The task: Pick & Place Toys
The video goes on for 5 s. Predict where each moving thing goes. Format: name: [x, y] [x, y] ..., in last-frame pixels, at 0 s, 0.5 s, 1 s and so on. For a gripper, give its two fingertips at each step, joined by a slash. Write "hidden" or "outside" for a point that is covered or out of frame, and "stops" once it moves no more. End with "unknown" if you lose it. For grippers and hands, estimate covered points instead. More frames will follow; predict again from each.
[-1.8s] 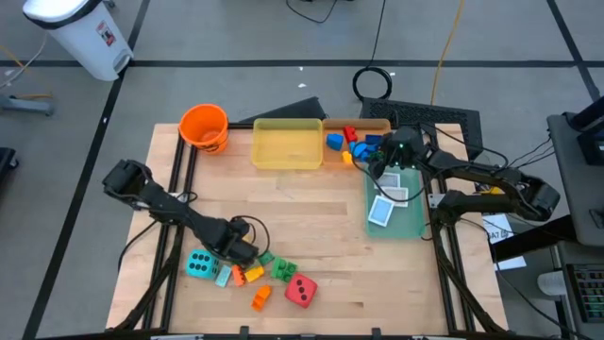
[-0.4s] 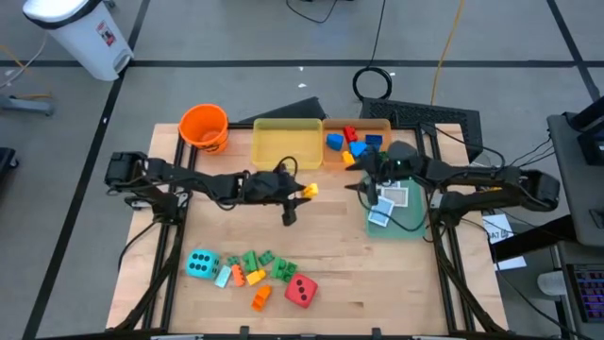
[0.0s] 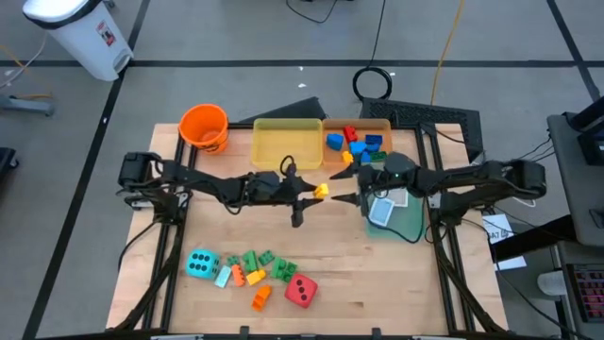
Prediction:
yellow-orange toy brick: [321, 191] [323, 191] [322, 189] [337, 169] [372, 143] [377, 147] stops
green toy brick: [249, 260] [249, 260] [249, 260] [249, 260] [249, 260] [249, 260] [249, 260] [249, 260] [248, 259] [247, 259] [250, 242]
robot's left gripper: [321, 190]/[323, 199] [323, 190]/[324, 199] [322, 186]/[325, 199] [322, 186]/[325, 201] [321, 185]/[325, 201] [321, 185]/[324, 201] [300, 189]/[305, 205] [253, 239]/[262, 251] [243, 262]/[257, 268] [244, 248]/[256, 254] [255, 222]/[263, 227]
robot's right gripper: [332, 195]/[330, 179] [322, 197]/[319, 183] [320, 193]/[319, 188] [333, 172]/[333, 168] [368, 147]/[372, 144] [373, 150]/[380, 145] [370, 151]/[382, 141] [368, 151]/[379, 141] stops

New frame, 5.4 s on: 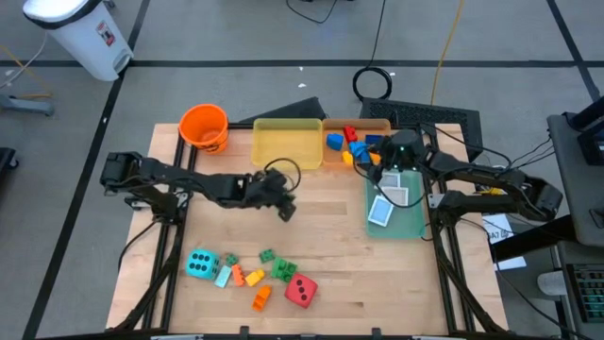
green toy brick: hidden [318, 184] [324, 187] [324, 188] [330, 184] [358, 153] hidden hidden hidden hidden hidden
robot's left gripper: [287, 190]/[293, 197] [322, 174]/[325, 184] [329, 177]/[332, 187] [328, 179]/[331, 189] [326, 178]/[331, 195] [309, 166]/[318, 188] [311, 172]/[320, 192] [310, 173]/[320, 192] [310, 183]/[318, 204] [272, 234]/[277, 256] [262, 246]/[269, 268]
robot's right gripper: [358, 163]/[365, 151] [344, 177]/[348, 162] [322, 199]/[320, 182] [318, 204]/[315, 188] [318, 198]/[316, 192] [347, 154]/[350, 149] [369, 144]/[377, 138] [362, 146]/[376, 133] [356, 149]/[368, 135] stops

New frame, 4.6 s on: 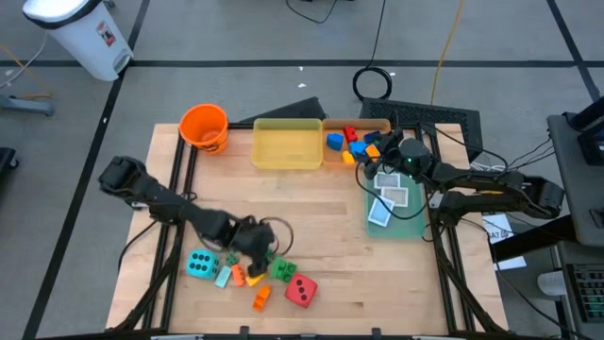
flat dark green brick: [266, 255] [267, 257] hidden hidden [317, 195] [321, 192] [321, 193] [322, 189] [331, 173] [338, 157] [333, 154]
robot's left gripper: [266, 239]/[272, 262] [261, 245]/[268, 267] [264, 246]/[269, 258] [273, 222]/[277, 230] [316, 194]/[319, 203] [321, 190]/[324, 199] [320, 191]/[322, 200] [320, 191]/[322, 200] [316, 183]/[322, 201] stops
robot's right gripper: [356, 150]/[367, 135] [355, 150]/[367, 136] [355, 150]/[367, 136] [351, 161]/[359, 144] [339, 187]/[340, 167] [322, 200]/[320, 181] [320, 196]/[319, 184] [321, 194]/[320, 189] [334, 171]/[335, 166] [337, 159]/[339, 155] [337, 159]/[344, 147]

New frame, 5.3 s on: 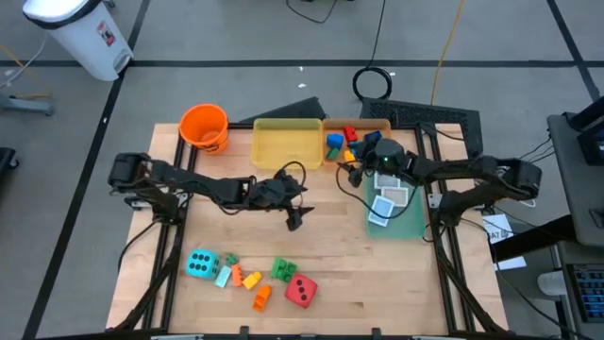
green toy brick: [278, 268] [278, 268] [277, 247] [276, 226] [277, 216] [277, 215] [275, 214] [278, 214] [289, 214] [313, 214] [324, 212]
robot's left gripper: [308, 190]/[315, 208] [283, 246]/[285, 263] [275, 251]/[279, 268] [275, 208]/[284, 222] [272, 215]/[284, 223] [273, 213]/[285, 222] [264, 214]/[278, 221] [266, 214]/[279, 220] [280, 212]/[287, 219] [315, 222]/[318, 229] [321, 219]/[323, 225]
robot's right gripper: [338, 161]/[346, 147] [342, 161]/[350, 147] [342, 162]/[350, 147] [342, 162]/[350, 148] [342, 162]/[350, 147] [342, 162]/[350, 148] [342, 162]/[350, 148] [342, 162]/[350, 148] [341, 165]/[348, 150] [336, 212]/[331, 193] [324, 224]/[320, 208]

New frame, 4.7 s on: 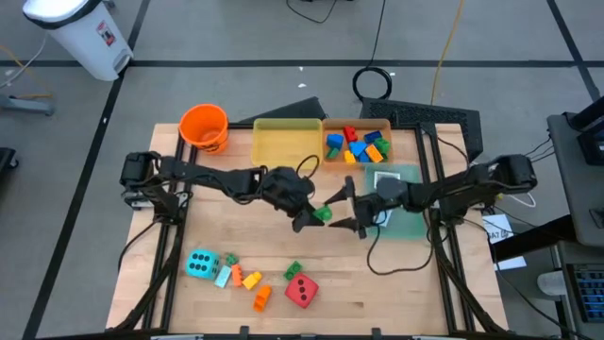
green toy brick: [323, 213] [324, 211] [325, 209] [328, 203] [333, 183] [339, 164] [341, 156] stops
large turquoise die: [202, 263] [202, 263] [202, 263] [202, 263] [202, 263] [202, 263] [202, 263] [202, 263] [202, 263] [205, 259] [210, 251]
robot's left gripper: [322, 218]/[323, 224] [320, 220]/[322, 226] [320, 217]/[321, 224] [316, 170]/[324, 179] [313, 164]/[323, 173] [314, 167]/[323, 177] [265, 190]/[278, 199] [225, 259]/[242, 264] [205, 295]/[223, 297] [213, 255]/[230, 260] [215, 266]/[232, 274]
robot's right gripper: [329, 222]/[324, 204] [322, 222]/[320, 211] [322, 219]/[321, 214] [333, 192]/[332, 188] [354, 153]/[357, 149] [343, 161]/[347, 151] [342, 167]/[348, 150] stops

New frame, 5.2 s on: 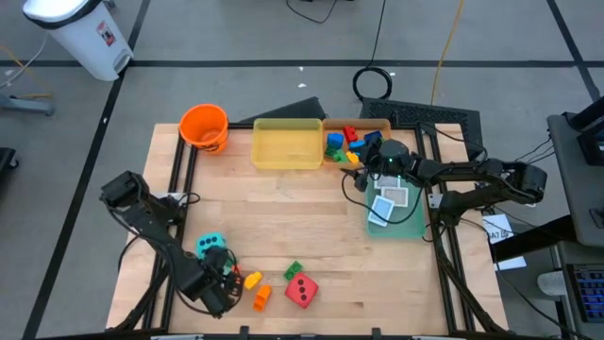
flat light blue brick: [225, 273] hidden hidden hidden [305, 215] [307, 216] [312, 217] [315, 220] [319, 216] [338, 186] [375, 135]
small square green brick: [231, 259] hidden hidden hidden [240, 249] stops
red-orange toy brick: [237, 275] [237, 272] [241, 270] [251, 269] [260, 268] stops
robot's left gripper: [210, 273]/[227, 278] [210, 273]/[227, 279] [222, 278]/[229, 280] [245, 253]/[251, 256] [292, 223]/[296, 228] [312, 212]/[314, 217] [314, 217]/[315, 222] [312, 219]/[313, 224] [314, 211]/[315, 218] [312, 177]/[317, 183] [312, 168]/[318, 175]
robot's right gripper: [341, 167]/[347, 151] [341, 167]/[347, 151] [341, 167]/[347, 151] [340, 170]/[345, 154] [336, 186]/[338, 167] [330, 202]/[328, 183] [322, 219]/[318, 203] [313, 225]/[311, 218] [315, 223]/[315, 222] [333, 176]/[333, 176] [374, 139]/[375, 138]

